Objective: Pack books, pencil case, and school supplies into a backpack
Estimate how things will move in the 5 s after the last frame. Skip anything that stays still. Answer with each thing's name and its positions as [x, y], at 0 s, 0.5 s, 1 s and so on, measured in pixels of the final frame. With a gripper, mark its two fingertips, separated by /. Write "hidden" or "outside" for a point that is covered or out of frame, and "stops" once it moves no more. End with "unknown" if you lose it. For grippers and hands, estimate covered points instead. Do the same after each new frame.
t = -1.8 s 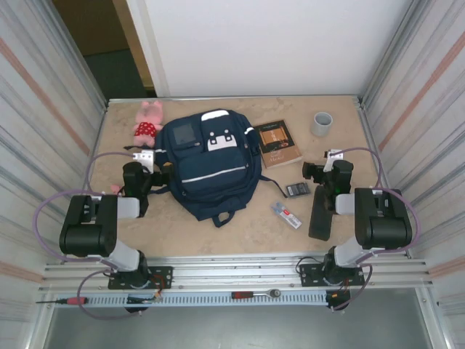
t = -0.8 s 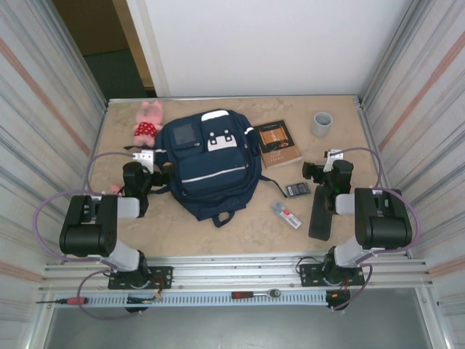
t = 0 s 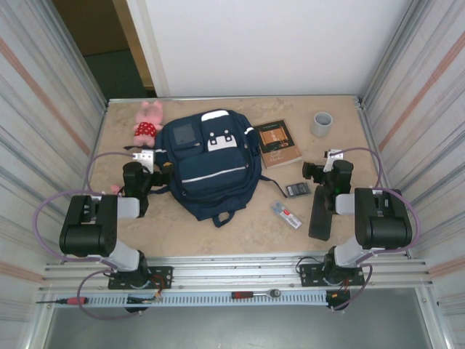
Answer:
navy backpack: [209, 164] [209, 164] [209, 164] [209, 165] [206, 176] [205, 182] [205, 182] [205, 182] [204, 179] stops
robot's left gripper: [141, 162]/[166, 163] [146, 143]/[168, 146] [182, 139]/[194, 141] [187, 172]/[194, 173] [192, 191]/[198, 191] [186, 182]/[197, 186] [209, 184]/[212, 203] [216, 187]/[216, 208] [219, 192]/[218, 214] [215, 190]/[215, 209] [208, 187]/[208, 188]
robot's right gripper: [308, 163]/[332, 165] [316, 128]/[341, 129] [262, 139]/[287, 142] [232, 166]/[249, 168] [230, 190]/[246, 193] [231, 182]/[251, 185] [256, 176]/[275, 181] [257, 176]/[275, 181] [256, 176]/[274, 181] [255, 177]/[272, 182] [259, 175]/[275, 179]

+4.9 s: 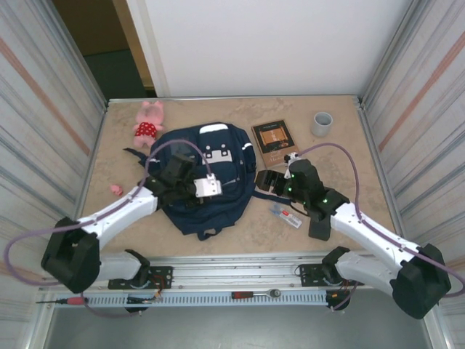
robot's left gripper: [210, 190]/[210, 191] [193, 173]/[193, 174] [192, 171]/[193, 171] [193, 171]/[193, 172] [189, 166]/[190, 167] [186, 159]/[186, 160] [199, 160]/[200, 160] [210, 163]/[210, 164] [211, 167]/[212, 168] stops
robot's right gripper: [257, 177]/[274, 181] [257, 180]/[269, 174] [252, 184]/[261, 175] [250, 173]/[253, 169] [251, 174]/[252, 173] [248, 180]/[248, 180] [242, 187]/[242, 186] [239, 192]/[240, 192] [235, 186]/[246, 190] [234, 175]/[244, 184] [232, 175]/[233, 175]

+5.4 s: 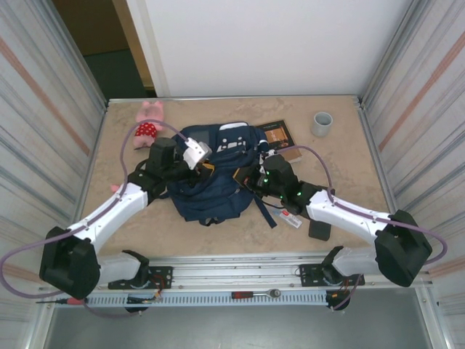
robot's left gripper: [207, 159]/[212, 165] [196, 177]/[207, 184] [208, 196]/[220, 201] [218, 195]/[227, 198] [223, 196]/[224, 196] [223, 199]/[224, 199] [209, 200]/[210, 200] [207, 200]/[207, 200] [205, 192]/[206, 192] [192, 192]/[192, 192] [199, 188]/[200, 188]
robot's right gripper: [234, 176]/[234, 177] [228, 177]/[228, 177] [222, 176]/[223, 177] [222, 177]/[222, 177] [222, 176]/[223, 176] [222, 172]/[226, 177] [236, 170]/[236, 170] [227, 171]/[233, 180] [228, 175]/[228, 176] [243, 164]/[248, 171] [224, 173]/[230, 180]

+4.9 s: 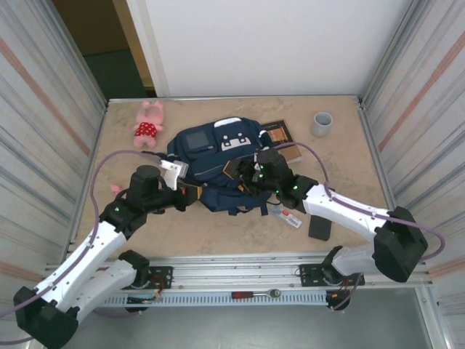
navy backpack: [220, 164] [221, 169] [222, 174] [222, 177] [220, 176] [218, 173] [215, 171] stops
robot's left gripper: [199, 188]/[200, 188] [187, 188]/[188, 188] [165, 180]/[165, 180] [159, 168]/[169, 166] [159, 171]/[169, 167] [180, 184]/[191, 181] [179, 188]/[189, 185] [184, 179]/[195, 176] [184, 197]/[193, 194] [169, 185]/[183, 180] [187, 161]/[199, 159]
robot's right gripper: [224, 171]/[232, 181] [230, 167]/[231, 167] [231, 154]/[231, 155] [225, 153]/[226, 153] [214, 168]/[215, 168] [214, 182]/[223, 190] [222, 192]/[240, 201] [234, 178]/[251, 184] [228, 195]/[242, 199] [218, 187]/[234, 192] [280, 150]/[295, 158]

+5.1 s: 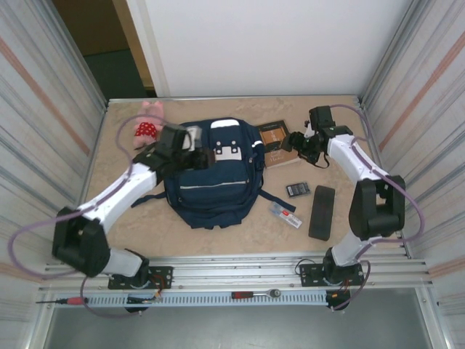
robot's left gripper: [201, 157]/[213, 156] [223, 156]/[233, 157] [206, 161]/[216, 161] [210, 154]/[221, 154] [236, 145]/[247, 146] [252, 148]/[262, 149] [254, 150]/[263, 151] [262, 151]/[271, 152] [261, 155]/[268, 156] [249, 153]/[256, 153] [250, 152]/[258, 152]
robot's right gripper: [283, 148]/[298, 156] [274, 140]/[286, 148] [268, 159]/[280, 167] [276, 155]/[290, 163] [285, 141]/[299, 149] [273, 148]/[286, 156] [274, 169]/[287, 176] [280, 156]/[292, 163] [275, 143]/[284, 149] [275, 151]/[283, 157] [277, 156]/[290, 164]

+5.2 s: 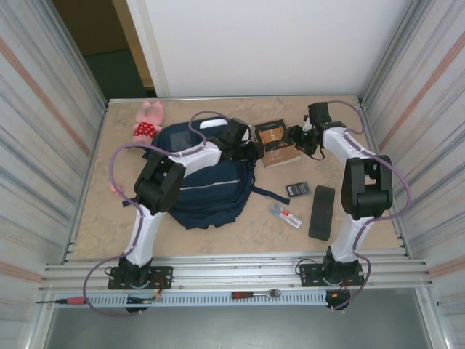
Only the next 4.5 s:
orange and black book: [277, 143] [276, 143] [277, 142] [278, 140] [279, 141] [278, 143] [282, 144] [286, 144] [277, 138] [277, 132]
robot's left gripper: [254, 152]/[263, 152] [267, 157]/[277, 155] [264, 161]/[274, 158] [265, 158]/[275, 154] [264, 157]/[274, 154] [263, 157]/[272, 153] [263, 149]/[271, 145] [268, 147]/[270, 146] [263, 146]/[265, 145] [257, 140]/[259, 140]
robot's right gripper: [284, 141]/[297, 148] [290, 151]/[300, 155] [295, 152]/[299, 154] [297, 151]/[301, 153] [297, 151]/[299, 153] [295, 155]/[297, 157] [289, 163]/[291, 164] [286, 165]/[288, 167] [291, 145]/[302, 153] [299, 143]/[311, 152]

